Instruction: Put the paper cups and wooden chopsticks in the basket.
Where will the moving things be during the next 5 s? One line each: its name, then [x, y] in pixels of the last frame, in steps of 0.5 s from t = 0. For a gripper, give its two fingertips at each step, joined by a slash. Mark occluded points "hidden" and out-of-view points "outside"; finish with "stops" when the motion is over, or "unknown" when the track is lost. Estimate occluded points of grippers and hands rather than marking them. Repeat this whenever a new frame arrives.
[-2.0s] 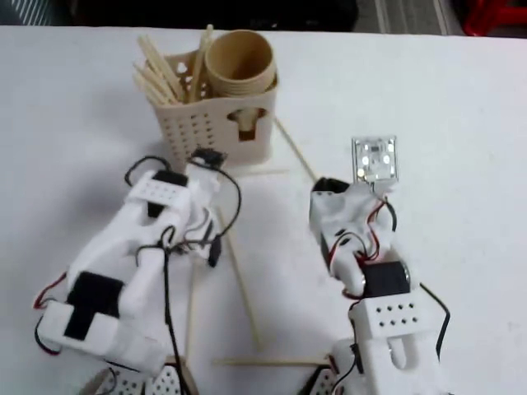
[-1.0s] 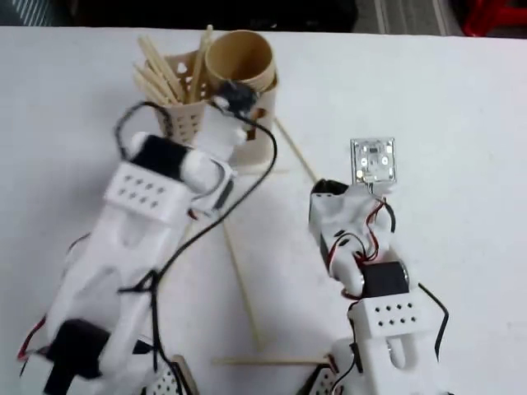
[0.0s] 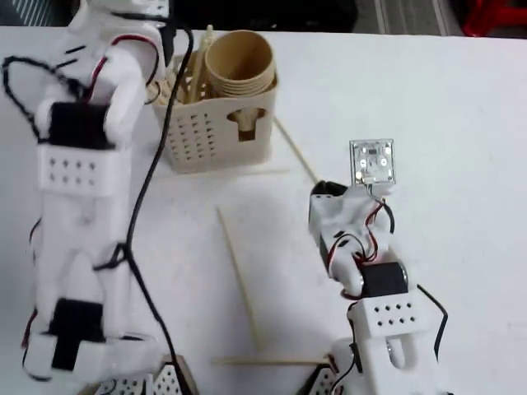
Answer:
wooden chopstick: [176, 86] [198, 93] [204, 95] [204, 95] [204, 95] [204, 95] [204, 95] [202, 96] stops
wooden chopstick: [240, 278] [240, 278] [240, 278] [240, 278] [240, 278] [240, 278] [229, 272] [220, 248] [215, 189] [178, 99] [175, 93]
left gripper: [158, 51]/[166, 51] [159, 53]/[184, 52] [175, 120]/[199, 125] [206, 207]/[227, 216] [212, 225]/[233, 234] [218, 239]/[239, 248] [223, 239]/[238, 243] [230, 210]/[238, 212] [220, 146]/[228, 148] [171, 60]/[179, 61] [150, 46]/[159, 46]
right gripper: [319, 183]/[325, 181] [319, 183]/[325, 181] [355, 166]/[361, 165] [366, 161]/[372, 160] [381, 161]/[387, 160] [390, 161]/[396, 160] stops

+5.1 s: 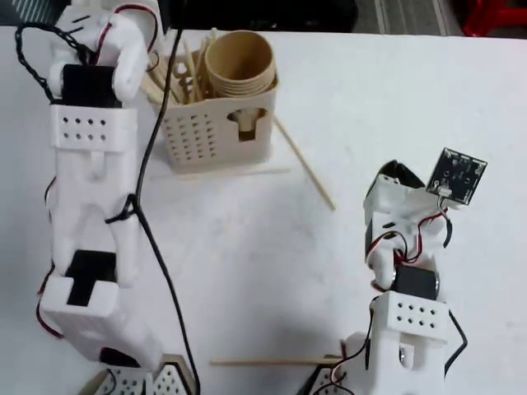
left gripper: [147, 47]/[156, 47] [142, 44]/[166, 49] [173, 97]/[191, 112] [242, 163]/[250, 183] [260, 182]/[263, 204] [261, 174]/[264, 194] [262, 168]/[265, 187] [259, 168]/[262, 188] [259, 167]/[263, 186] [261, 160]/[269, 178] [258, 167]/[262, 184]
right gripper: [390, 161]/[396, 160] [390, 161]/[396, 160] [390, 161]/[396, 160] [397, 161]/[403, 161] [425, 161]/[431, 163] [429, 162]/[436, 164] [434, 163]/[441, 166] stops

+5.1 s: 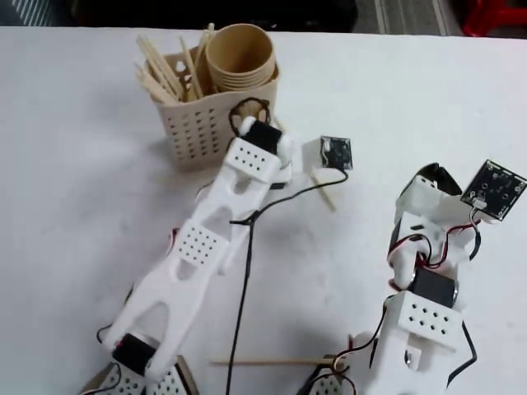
wooden chopstick: [221, 177] [220, 176] [218, 178] [216, 180] [210, 186] [206, 182] [203, 146] [176, 77] [179, 73] [184, 87] [186, 92]
left gripper: [257, 169]/[259, 187] [265, 165]/[271, 183] [261, 169]/[265, 186] [257, 173]/[259, 189] [254, 184]/[255, 196] [246, 169]/[248, 175] [221, 110]/[225, 116] [165, 37]/[173, 40] [169, 36]/[177, 38] [179, 39]/[187, 41] [142, 28]/[165, 29]

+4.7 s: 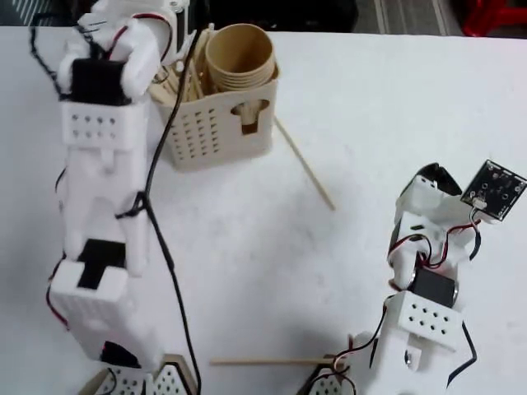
wooden chopstick: [302, 160] [302, 160] [302, 160] [302, 160] [302, 160] [307, 164] [331, 186] [356, 208] [352, 219] stops
left gripper: [167, 39]/[191, 42] [125, 21]/[148, 20] [40, 79]/[68, 76] [66, 119]/[90, 117] [91, 160]/[112, 157] [111, 192]/[129, 190] [112, 193]/[130, 191] [114, 193]/[131, 193] stops
right gripper: [434, 163]/[441, 166] [435, 161]/[442, 165] [382, 162]/[403, 163] [357, 174]/[378, 171] [333, 186]/[354, 179] [319, 200]/[339, 191] [349, 223]/[364, 217] [379, 246]/[388, 243] [375, 244]/[393, 236] [329, 207]/[349, 197] [331, 203]/[343, 197]

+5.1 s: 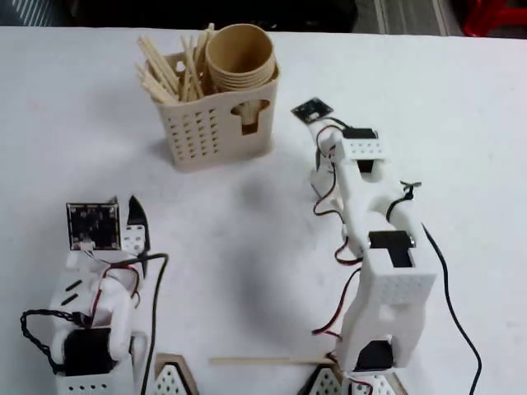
wooden chopstick: [352, 219] [298, 149] [243, 79] [201, 44] [189, 67] [194, 87] stops
left gripper: [116, 196]/[133, 195] [116, 196]/[133, 195] [116, 196]/[133, 195] [116, 196]/[133, 195] [116, 196]/[133, 195] [116, 196]/[133, 195] [128, 207]/[143, 208] [156, 235]/[170, 242] [185, 262]/[197, 275] [217, 290]/[225, 309] [239, 323]/[241, 344]
right gripper: [332, 202]/[342, 197] [282, 130]/[292, 126] [233, 57]/[243, 55] [190, 9]/[200, 8] [176, 15]/[190, 11] [234, 72]/[256, 65] [321, 134]/[344, 130] [346, 145]/[368, 146] [372, 156]/[391, 161] [392, 163]/[410, 171] [418, 166]/[436, 174]

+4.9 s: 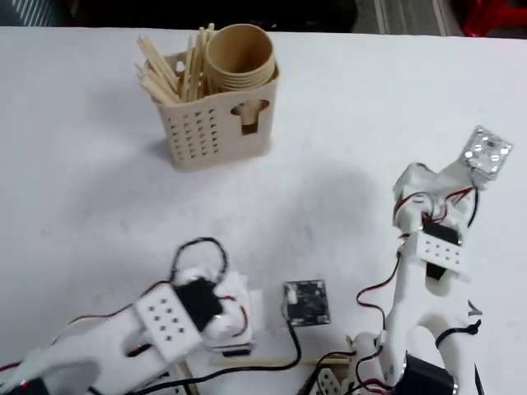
wooden chopstick: [278, 361] [278, 361] [278, 361] [278, 361] [278, 361] [278, 361] [278, 361] [278, 361] [277, 355] [268, 315] [254, 257]
left gripper: [236, 320]/[237, 342] [253, 336]/[256, 356] [253, 332]/[257, 353] [259, 328]/[263, 350] [247, 317]/[258, 351] [231, 318]/[238, 353] [223, 322]/[223, 356] [219, 328]/[213, 360] [230, 340]/[223, 362] [222, 324]/[221, 333] [185, 275]/[186, 284]
right gripper: [414, 165]/[431, 174] [436, 168]/[452, 178] [436, 168]/[452, 178] [439, 168]/[455, 178] [451, 155]/[469, 163] [423, 157]/[441, 163] stops

